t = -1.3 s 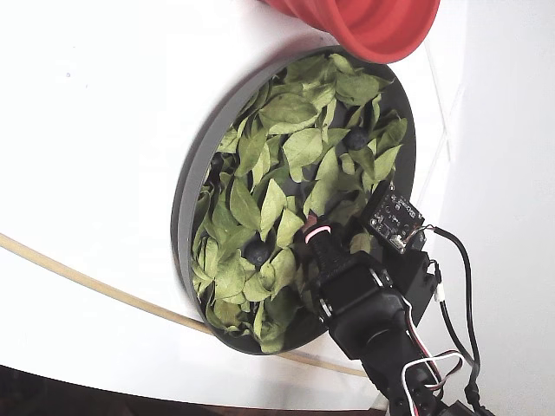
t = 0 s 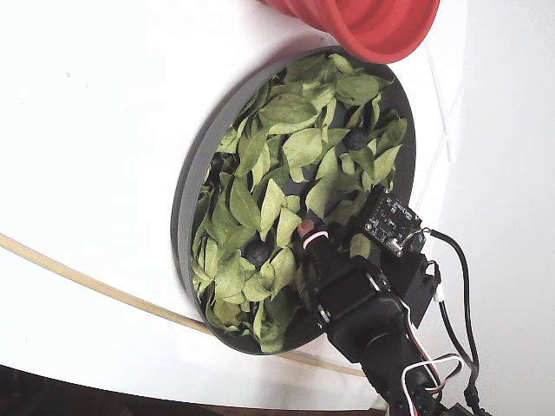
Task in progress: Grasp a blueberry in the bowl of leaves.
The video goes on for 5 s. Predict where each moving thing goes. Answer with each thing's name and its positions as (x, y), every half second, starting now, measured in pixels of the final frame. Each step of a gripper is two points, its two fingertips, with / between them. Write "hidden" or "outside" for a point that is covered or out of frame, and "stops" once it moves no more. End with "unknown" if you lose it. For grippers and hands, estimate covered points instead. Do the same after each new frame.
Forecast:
long green leaf: (320, 196) (319, 196) (321, 195) (322, 194) (325, 194) (330, 193) (334, 193) stops
black robot gripper: (303, 223)/(310, 222) (300, 227)/(308, 225) (309, 223)/(318, 223) (319, 222)/(327, 223) (322, 224)/(331, 225) (324, 218)/(334, 218) (325, 211)/(336, 212) (327, 207)/(338, 209) (326, 209)/(337, 211) (325, 213)/(337, 214) (325, 214)/(337, 215)

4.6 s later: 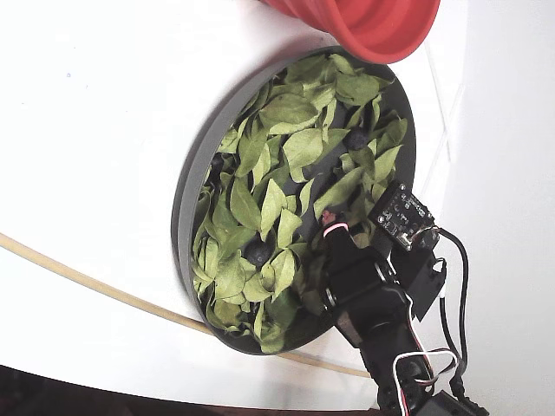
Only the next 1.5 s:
long green leaf: (337, 192) (337, 192) (339, 197) (326, 185)
black robot gripper: (325, 213)/(337, 214) (325, 214)/(337, 215) (326, 218)/(337, 218) (336, 209)/(345, 210)

